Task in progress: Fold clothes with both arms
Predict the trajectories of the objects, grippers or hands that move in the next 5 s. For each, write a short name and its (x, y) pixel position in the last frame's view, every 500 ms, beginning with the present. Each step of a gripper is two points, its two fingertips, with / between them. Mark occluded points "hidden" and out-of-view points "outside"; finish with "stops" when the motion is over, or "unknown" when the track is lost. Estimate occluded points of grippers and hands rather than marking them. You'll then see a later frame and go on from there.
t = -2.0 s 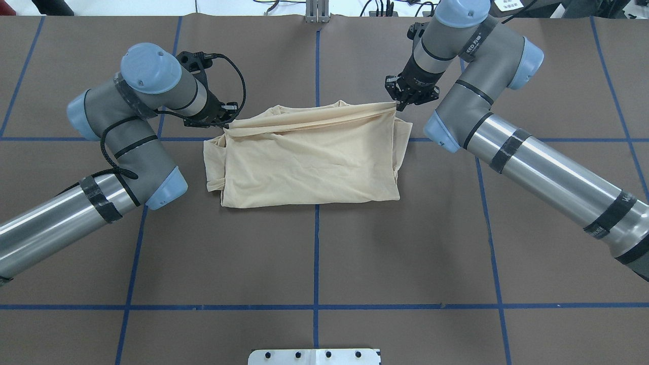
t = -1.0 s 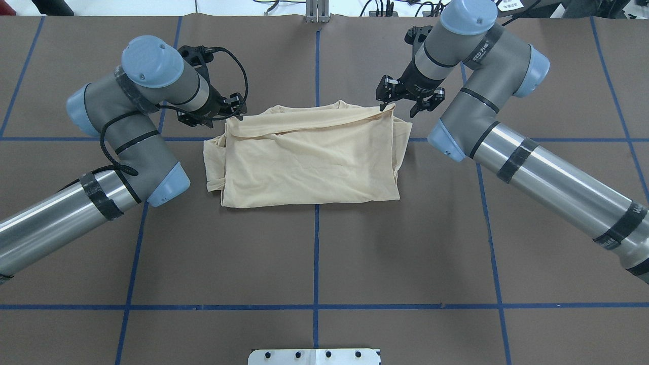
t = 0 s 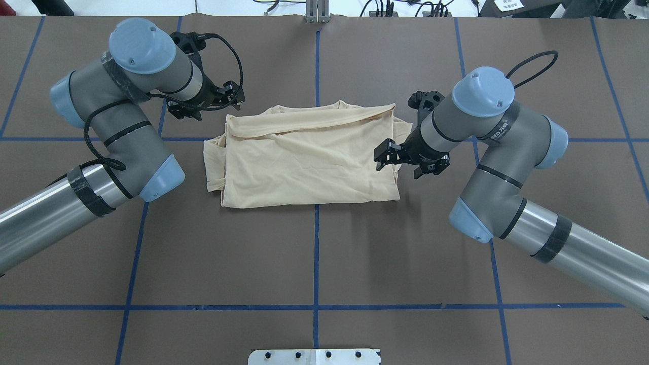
cream T-shirt: (309, 157) (309, 157) (309, 157) (309, 157) (309, 157) (310, 158) (319, 164) (336, 181) (361, 217) (378, 249) (380, 254)
robot's left gripper: (201, 116)/(237, 107) (202, 114)/(238, 105) (202, 114)/(238, 104) (197, 118)/(232, 109) (192, 122)/(228, 113) (190, 123)/(226, 114) (191, 122)/(227, 114) (191, 122)/(227, 113) (191, 121)/(227, 113) (189, 123)/(225, 114) (203, 139)/(239, 129)
robot's right gripper: (380, 167)/(414, 174) (373, 183)/(407, 189) (372, 187)/(405, 193) (372, 187)/(404, 193) (375, 188)/(403, 193) (385, 191)/(391, 192) (392, 192)/(392, 192) (419, 224)/(419, 224) (433, 286)/(433, 286) (438, 341)/(439, 341) (420, 307)/(445, 315)

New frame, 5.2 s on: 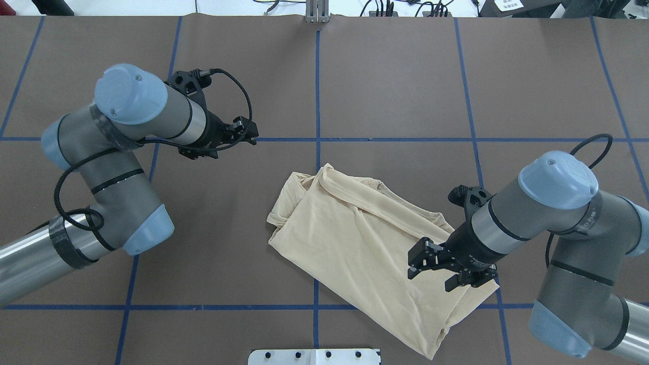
cream T-shirt: (380, 254) (380, 254) (380, 254) (380, 254) (380, 254) (380, 254) (381, 254) (379, 251) (362, 239) (346, 226) (333, 208)
robot's left gripper: (219, 156)/(254, 143) (261, 214)/(292, 193) (269, 239)/(299, 219) (264, 242)/(295, 221) (264, 246)/(295, 226) (268, 247)/(295, 230) (279, 242)/(289, 236) (282, 230)/(282, 230) (267, 193)/(268, 192) (268, 158)/(269, 158) (273, 128)/(274, 128)
robot's right gripper: (411, 277)/(443, 288) (391, 211)/(428, 227) (387, 201)/(424, 217) (387, 201)/(424, 217) (388, 202)/(425, 218) (389, 202)/(426, 218) (390, 202)/(427, 218) (391, 202)/(428, 217) (392, 201)/(428, 217) (392, 201)/(429, 216) (391, 196)/(427, 212)

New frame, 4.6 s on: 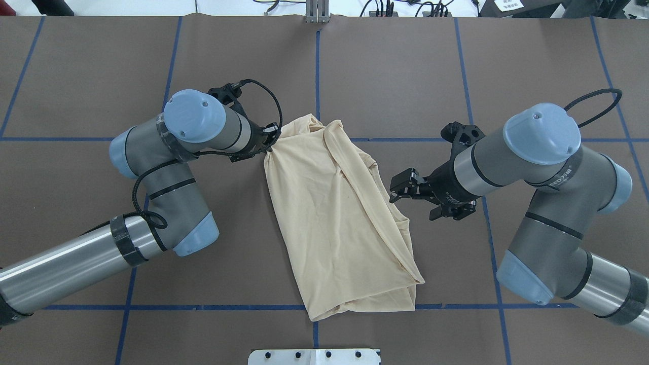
cream T-shirt: (342, 223) (330, 203) (324, 196) stops
robot's left gripper: (268, 150)/(269, 150) (277, 123)/(278, 122) (285, 110)/(286, 109) (269, 113)/(290, 102) (237, 123)/(267, 108) (228, 126)/(258, 111) stops
robot's right gripper: (392, 200)/(428, 216) (391, 195)/(427, 211) (391, 195)/(427, 210) (387, 199)/(424, 208) (366, 217)/(405, 217) (358, 247)/(396, 238) (361, 257)/(397, 245) (371, 253)/(407, 241) (384, 245)/(419, 232) (389, 233)/(425, 219) (360, 211)/(396, 198)

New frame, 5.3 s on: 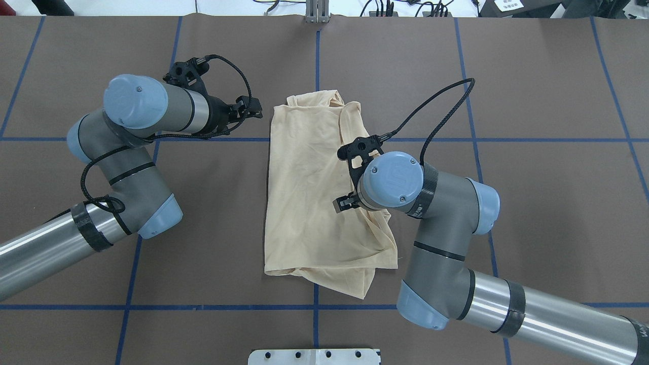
robot's right gripper: (348, 204)/(383, 191) (348, 202)/(376, 191) (354, 199)/(370, 192) (353, 198)/(370, 191) (355, 196)/(368, 190) (365, 187)/(367, 186) (375, 181)/(376, 181) (389, 188)/(399, 185) (373, 182)/(407, 170) (358, 155)/(392, 144) (349, 149)/(382, 137)

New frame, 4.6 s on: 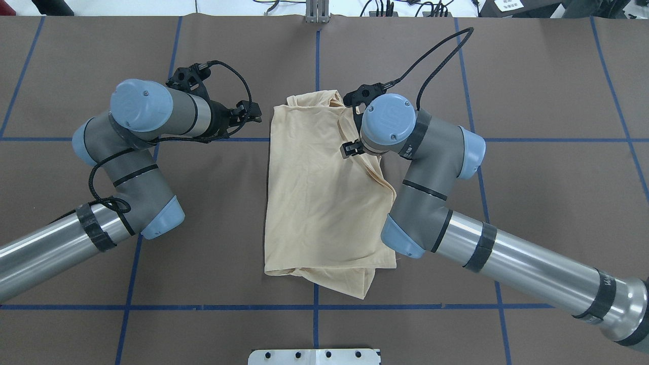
robot's left gripper: (229, 134)/(258, 119) (228, 134)/(258, 120) (230, 134)/(259, 120) (231, 134)/(261, 119) (232, 133)/(262, 119) (239, 134)/(269, 119) (245, 173)/(275, 158) (245, 224)/(275, 208) (257, 250)/(283, 235) (263, 260)/(286, 246) (263, 268)/(287, 254)
robot's right gripper: (355, 152)/(388, 140) (349, 149)/(382, 138) (357, 143)/(390, 131) (386, 134)/(418, 121) (397, 119)/(429, 105) (382, 127)/(415, 114) (376, 156)/(412, 151) (360, 170)/(398, 172) (357, 173)/(395, 176) stops

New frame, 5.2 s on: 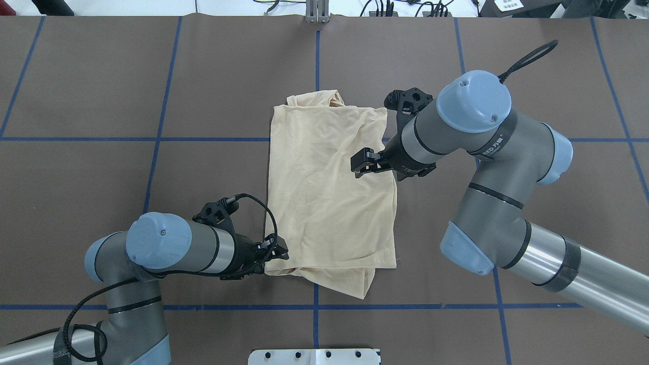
robot's left gripper: (264, 268)/(286, 255) (272, 272)/(284, 266) (278, 271)/(278, 271) (282, 268)/(283, 268) stops
robot's right gripper: (358, 174)/(396, 177) (359, 174)/(397, 177) (360, 175)/(398, 178) (360, 189)/(398, 192) (349, 221)/(387, 232) (354, 254)/(393, 267) (353, 269)/(391, 281) (356, 265)/(391, 277) (358, 260)/(394, 272) (359, 260)/(393, 271) (358, 261)/(384, 270)

